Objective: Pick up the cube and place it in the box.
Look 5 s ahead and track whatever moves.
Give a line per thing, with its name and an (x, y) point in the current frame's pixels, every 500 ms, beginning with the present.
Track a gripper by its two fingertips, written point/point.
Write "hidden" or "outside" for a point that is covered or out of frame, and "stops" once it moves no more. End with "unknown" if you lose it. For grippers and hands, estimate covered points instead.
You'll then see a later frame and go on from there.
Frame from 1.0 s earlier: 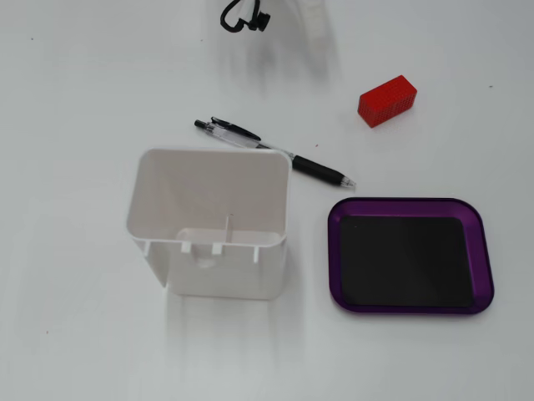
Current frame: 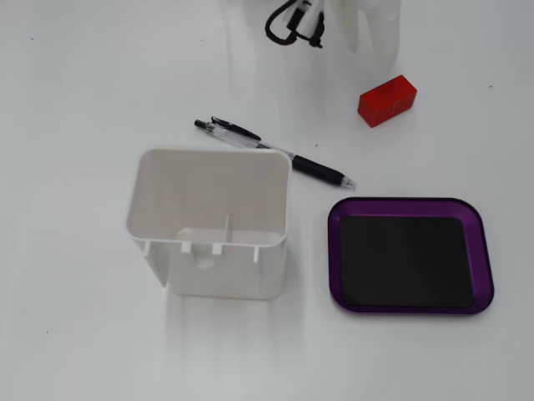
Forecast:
red block: (387, 101) (387, 101) (387, 101) (386, 99) (401, 86) (487, 84) (482, 168) (482, 218) (475, 242) (452, 276) (438, 272)
white robot gripper: (387, 65)/(354, 51) (398, 101)/(360, 70) (399, 118)/(361, 83) (390, 127)/(359, 93) (401, 112)/(381, 87) (492, 112)/(459, 92) (482, 197)/(455, 172) (480, 249)/(455, 221) (484, 247)/(459, 221) (481, 244)/(457, 221) outside

